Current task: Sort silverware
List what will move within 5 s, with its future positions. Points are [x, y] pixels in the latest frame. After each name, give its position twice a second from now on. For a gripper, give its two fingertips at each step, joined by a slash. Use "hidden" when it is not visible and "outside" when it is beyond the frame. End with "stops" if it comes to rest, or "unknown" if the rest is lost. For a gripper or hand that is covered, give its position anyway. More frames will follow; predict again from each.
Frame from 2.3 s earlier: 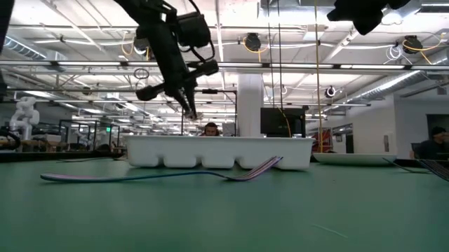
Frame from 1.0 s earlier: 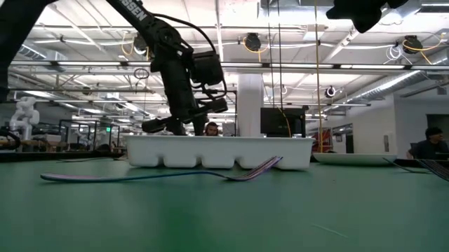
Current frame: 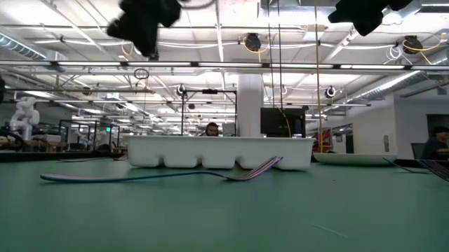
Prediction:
robot's left gripper: [148, 58]/[154, 53] [104, 26]/[106, 17] outside outside outside outside outside outside outside outside [60, 53]/[61, 52]
robot's right gripper: [336, 10]/[330, 19] [342, 7]/[334, 18] [344, 15]/[338, 26] [359, 14]/[350, 27] [359, 11]/[350, 25] [356, 25]/[348, 37] [356, 24]/[347, 36] [355, 21]/[346, 34] [354, 20]/[346, 33] [352, 15]/[343, 28] [352, 15]/[343, 28]

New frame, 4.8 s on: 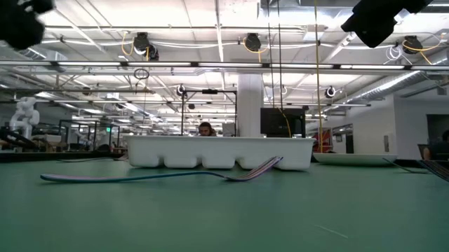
iridescent spoon: hidden [111, 29] [182, 64] [190, 92] [196, 123] hidden hidden hidden hidden hidden hidden
robot's left gripper: outside [147, 28]/[148, 27] [194, 59]/[194, 58] [198, 95]/[197, 96] [195, 130]/[194, 130] [191, 153]/[190, 153] [202, 153]/[194, 154] [201, 117]/[191, 122] [155, 75]/[152, 74] [107, 65]/[110, 63] [143, 74]/[144, 67]
robot's right gripper: [352, 15]/[343, 28] [352, 14]/[343, 27] [345, 18]/[337, 28] [324, 37]/[321, 41] [326, 56]/[324, 58] [328, 58]/[325, 59] [328, 58]/[325, 59] [328, 58]/[326, 60] [326, 55]/[324, 57] [326, 55]/[325, 58] [331, 54]/[328, 59]

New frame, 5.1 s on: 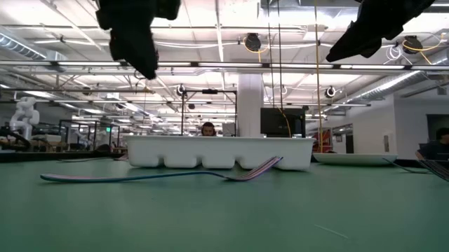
iridescent purple fork: [427, 171] [427, 171] [427, 171] [427, 171] [427, 171] [428, 171] [429, 172] [429, 172] [429, 172] [421, 163] [386, 126]
robot's left gripper: [154, 79]/[155, 71] [237, 90]/[243, 73] outside [283, 99]/[299, 87] [319, 50]/[340, 25] [325, 34]/[347, 5] [316, 43]/[337, 17] [316, 39]/[337, 11] [316, 39]/[337, 11] [312, 43]/[332, 17] [307, 42]/[327, 26]
robot's right gripper: [330, 54]/[328, 59] [338, 63]/[334, 71] [372, 64]/[362, 75] [425, 125]/[425, 124] [443, 153]/[440, 149] outside/[446, 175] [436, 161]/[434, 159] outside outside [436, 165]/[436, 165] [388, 129]/[388, 129]

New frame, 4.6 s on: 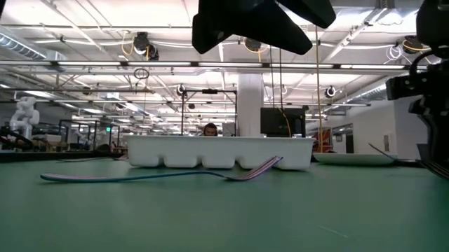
iridescent purple fork: [419, 160] [378, 117] [343, 75] [335, 44] [334, 45] [327, 51] [314, 59] [280, 71] [245, 84] [218, 100] [216, 130]
robot's left gripper: [309, 45]/[329, 20] [307, 38]/[327, 22] [324, 56]/[344, 42] [329, 37]/[348, 23] [315, 44]/[333, 33] [320, 39]/[328, 35] [323, 35]/[323, 35] outside [249, 55]/[249, 55] [226, 107]/[226, 107] [218, 132]/[218, 132]
robot's right gripper: [433, 163]/[433, 163] [375, 118]/[375, 118] [313, 48]/[313, 48] [310, 15]/[310, 15] [310, 10]/[310, 10] [306, 13]/[306, 13] [308, 5]/[308, 13] outside outside outside outside

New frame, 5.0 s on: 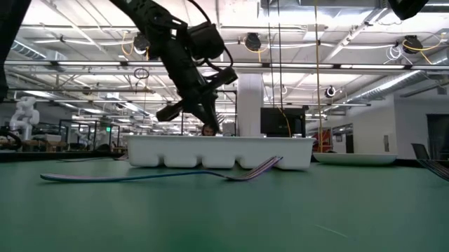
robot's left gripper: [218, 132]/[218, 132] [223, 148]/[223, 148] [224, 149]/[225, 148] [224, 152]/[225, 151] [219, 154]/[230, 148] [225, 114]/[234, 107] [131, 73]/[139, 70] [172, 46]/[179, 36] [221, 100]/[230, 86] [212, 153]/[219, 151] [199, 181]/[204, 186]
robot's right gripper: outside outside outside outside outside outside outside outside/[378, 9] stops

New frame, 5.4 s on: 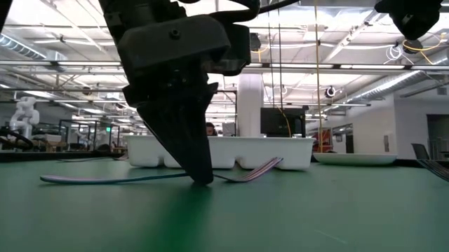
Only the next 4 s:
iridescent blue fork: [162, 176] [171, 168] [214, 120] [251, 81] [232, 111] hidden hidden hidden hidden
robot's left gripper: [196, 183]/[201, 187] [201, 181]/[202, 182] [279, 79]/[280, 78] [258, 95]/[259, 95] [232, 120]/[233, 120] [224, 141]/[225, 141] [223, 147]/[224, 147] [221, 151]/[222, 150] [218, 151]/[224, 150]
robot's right gripper: outside/[377, 9] outside/[377, 9] outside/[377, 9] outside/[379, 8] outside/[383, 9] outside/[390, 12] stops

